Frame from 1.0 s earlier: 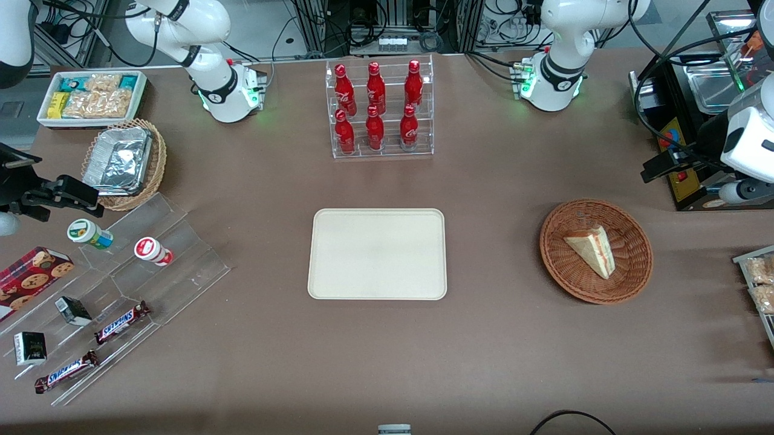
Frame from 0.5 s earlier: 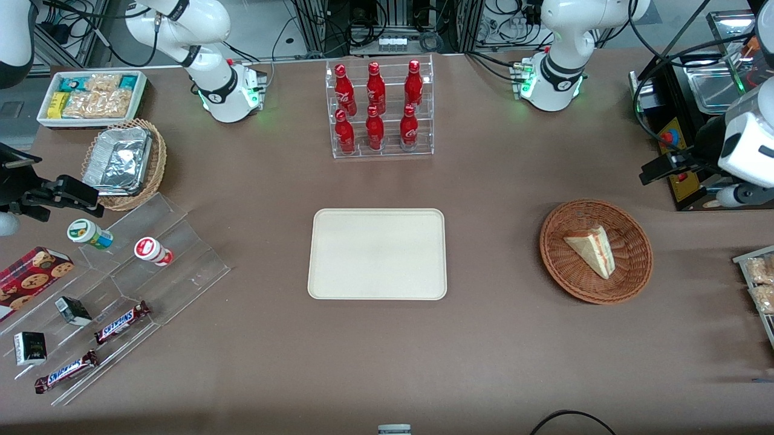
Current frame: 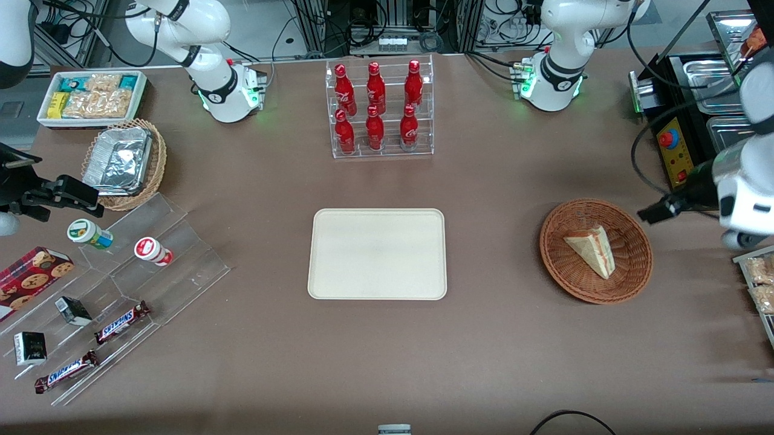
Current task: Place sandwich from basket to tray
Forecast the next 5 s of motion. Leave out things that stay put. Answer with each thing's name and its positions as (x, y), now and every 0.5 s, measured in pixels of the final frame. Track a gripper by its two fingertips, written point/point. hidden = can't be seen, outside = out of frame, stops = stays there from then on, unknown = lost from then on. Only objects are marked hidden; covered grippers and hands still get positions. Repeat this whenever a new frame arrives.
triangular sandwich: (593, 250) (593, 250) (593, 250) (593, 250) (593, 251) (594, 251) (576, 249) (541, 246) (499, 247) (451, 254) (421, 257)
gripper: (642, 219)/(674, 195) (608, 261)/(621, 230) (593, 249)/(608, 221) (589, 247)/(604, 219) (590, 244)/(601, 223) (595, 238)/(597, 233) (598, 231)/(601, 227) (560, 223)/(563, 220) (472, 231)/(476, 230) (426, 237)/(430, 236) (419, 237)/(423, 236)

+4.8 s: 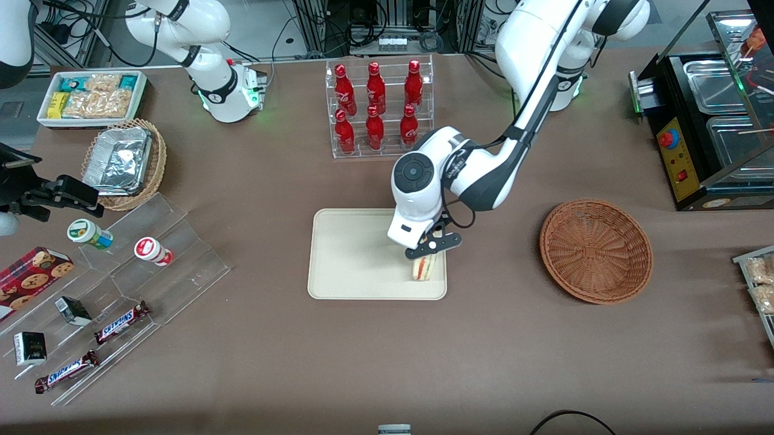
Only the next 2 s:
gripper: (424, 237)/(428, 235) (415, 239)/(419, 238) (411, 244)/(426, 239) (397, 253)/(430, 238) (453, 251)/(488, 228)

